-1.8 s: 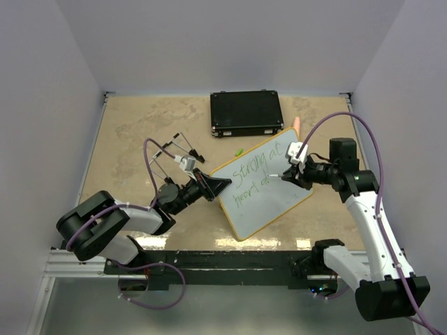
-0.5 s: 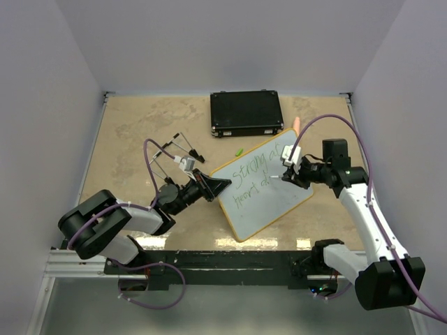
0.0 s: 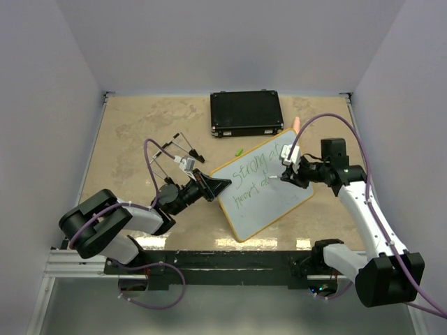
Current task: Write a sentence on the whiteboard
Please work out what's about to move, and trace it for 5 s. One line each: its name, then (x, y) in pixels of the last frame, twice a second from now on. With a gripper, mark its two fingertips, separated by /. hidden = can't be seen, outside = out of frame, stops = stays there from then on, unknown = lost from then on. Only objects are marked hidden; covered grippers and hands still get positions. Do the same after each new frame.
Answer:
white marker pen: (281, 177) (282, 180) (282, 180) (283, 175) (284, 177) (285, 179) (285, 178) (286, 174) (287, 174) stops
robot's right gripper: (282, 177)/(283, 175) (284, 180)/(285, 178) (285, 182)/(285, 180) (285, 175)/(285, 173) (286, 178)/(287, 176) (287, 180)/(288, 178) (287, 178)/(288, 176) (287, 172)/(288, 170) (290, 174)/(291, 172) stops

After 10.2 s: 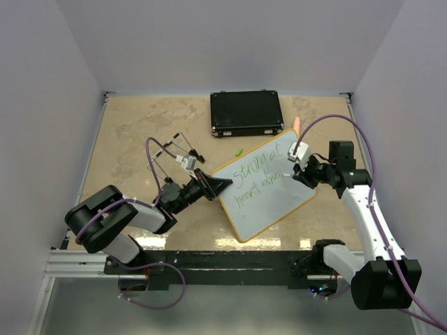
white marker pen: (293, 176) (294, 177) (295, 178) (296, 179) (297, 184) (293, 179) (292, 163) (293, 167) (301, 166) (307, 168) (301, 169)
robot's right gripper: (295, 176)/(296, 174) (295, 172)/(296, 170) (295, 170)/(296, 169) (297, 179)/(298, 177) (297, 185)/(298, 183) (293, 178)/(294, 176) (294, 165)/(295, 163) (294, 167)/(295, 165) (306, 164)/(307, 162) (308, 173)/(309, 171) (299, 168)/(300, 166)

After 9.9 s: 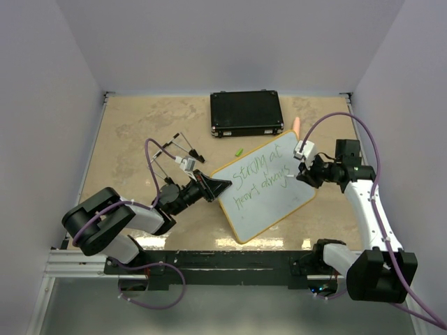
yellow-framed whiteboard: (264, 186) (264, 185) (264, 184) (263, 182) (260, 182) (257, 176) (253, 168) (240, 152) (221, 160) (214, 150) (207, 141)
white marker pen: (298, 176) (295, 170) (293, 168) (291, 167) (290, 170) (291, 168) (291, 167) (288, 170) (284, 178) (283, 180) (283, 182)
robot's left gripper: (231, 182)/(231, 182) (232, 181)/(232, 182) (233, 179)/(234, 180) (231, 176)/(231, 177) (229, 176)/(229, 176) (225, 169)/(226, 170) (222, 161)/(222, 162) (205, 153)/(205, 154) (191, 159)/(192, 160) (183, 148)/(184, 148) (180, 142)/(182, 143)
robot's right gripper: (298, 177)/(299, 175) (299, 160)/(300, 158) (294, 159)/(295, 157) (294, 167)/(295, 164) (293, 170)/(294, 167) (294, 168)/(295, 165) (294, 167)/(294, 164) (292, 169)/(292, 167) (287, 178)/(288, 176) (285, 181)/(285, 179) (284, 183)/(285, 181)

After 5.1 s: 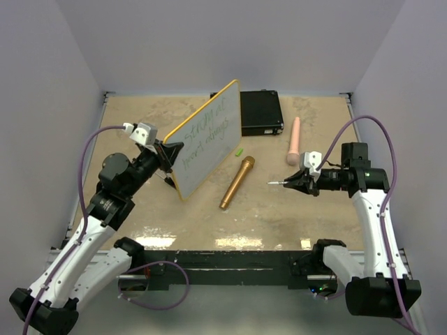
yellow-framed whiteboard: (205, 140) (212, 137) (226, 147) (247, 172) (245, 176) (248, 179) (249, 179) (251, 178) (252, 176) (248, 171) (246, 166)
white marker pen: (283, 183) (283, 184) (284, 183) (285, 180) (283, 184) (283, 185) (282, 186) (280, 186) (269, 191) (264, 193) (262, 192)
robot's left gripper: (181, 141)/(182, 142) (178, 135)/(179, 136) (182, 140)/(183, 140) (215, 169)/(216, 169) (217, 174)/(218, 174) (219, 176)/(220, 176) (220, 176)/(221, 176) (222, 175)/(223, 175) (226, 173)/(227, 173) (222, 170)/(223, 170) (218, 165)/(219, 165)
robot's right gripper: (285, 183)/(285, 181) (285, 183)/(286, 181) (287, 185)/(287, 183) (288, 180)/(289, 177) (286, 183)/(287, 181) (285, 185)/(285, 182) (284, 187)/(284, 185) (282, 187)/(282, 185) (270, 190)/(270, 187) (265, 194)/(264, 191) (263, 193)/(263, 191)

